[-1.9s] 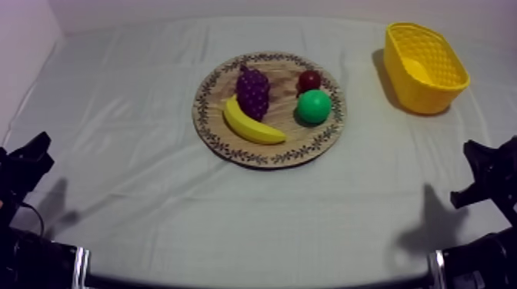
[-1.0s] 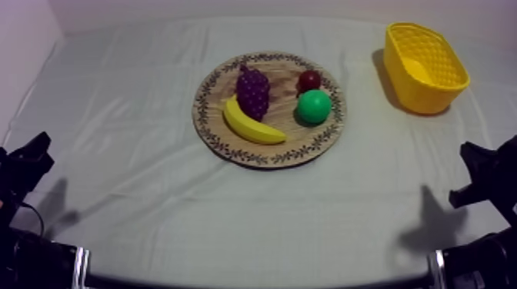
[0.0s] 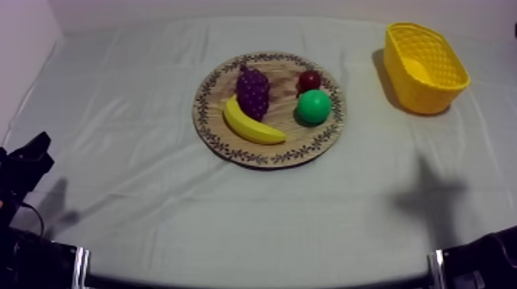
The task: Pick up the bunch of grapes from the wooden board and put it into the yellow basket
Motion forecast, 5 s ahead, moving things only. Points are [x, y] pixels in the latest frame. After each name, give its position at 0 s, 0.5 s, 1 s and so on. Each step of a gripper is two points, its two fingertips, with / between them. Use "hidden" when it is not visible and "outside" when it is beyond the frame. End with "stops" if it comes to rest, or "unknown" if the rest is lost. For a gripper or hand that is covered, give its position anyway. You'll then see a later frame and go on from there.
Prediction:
robot's right gripper: outside outside outside outside outside outside outside [275, 18]/[275, 18] [247, 43]/[291, 36] [230, 55]/[293, 43] [229, 86]/[283, 71]

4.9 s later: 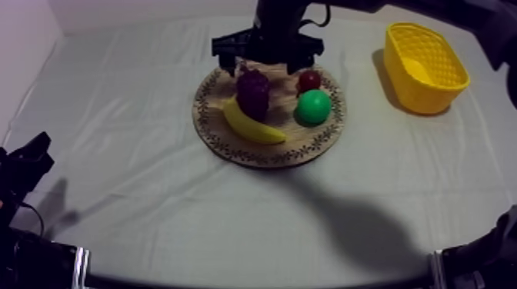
purple grape bunch: [253, 93] [253, 93] [253, 93] [253, 93] [253, 94] [271, 84] [289, 75] [341, 51] [414, 33] [450, 34] [446, 38]
robot's right gripper: [228, 81]/[285, 67] [230, 94]/[279, 80] [230, 97]/[276, 85] [229, 100]/[273, 88] [234, 99]/[265, 89] [241, 97]/[272, 87] [256, 85]/[288, 74] [312, 51]/[346, 43] [387, 23]/[421, 22] [433, 26]/[465, 28] [425, 5]/[455, 9]

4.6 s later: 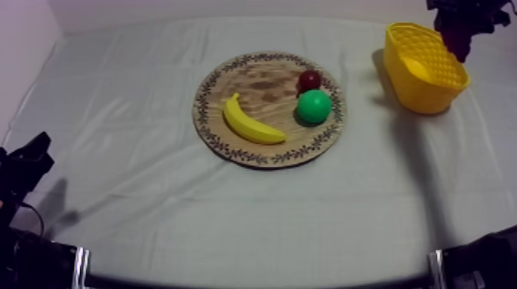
purple grape bunch: [455, 35] [443, 39] [432, 43] [424, 51] [426, 56] [425, 63] [423, 69] stops
robot's right gripper: [433, 23]/[464, 26] [423, 1]/[453, 5] [412, 21]/[438, 24] [401, 51]/[427, 53] [406, 52]/[432, 54] [400, 58]/[440, 62] [416, 43]/[439, 45] [441, 29]/[442, 29] outside outside outside

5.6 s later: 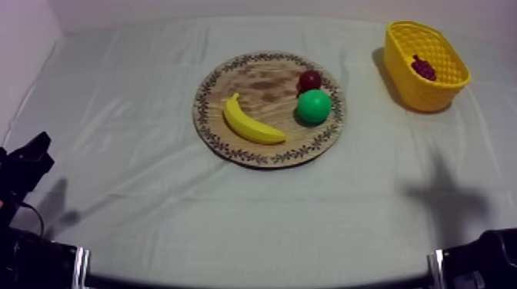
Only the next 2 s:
robot's right gripper: outside outside [501, 109]/[501, 108] [482, 133]/[482, 133] [470, 153]/[471, 153]

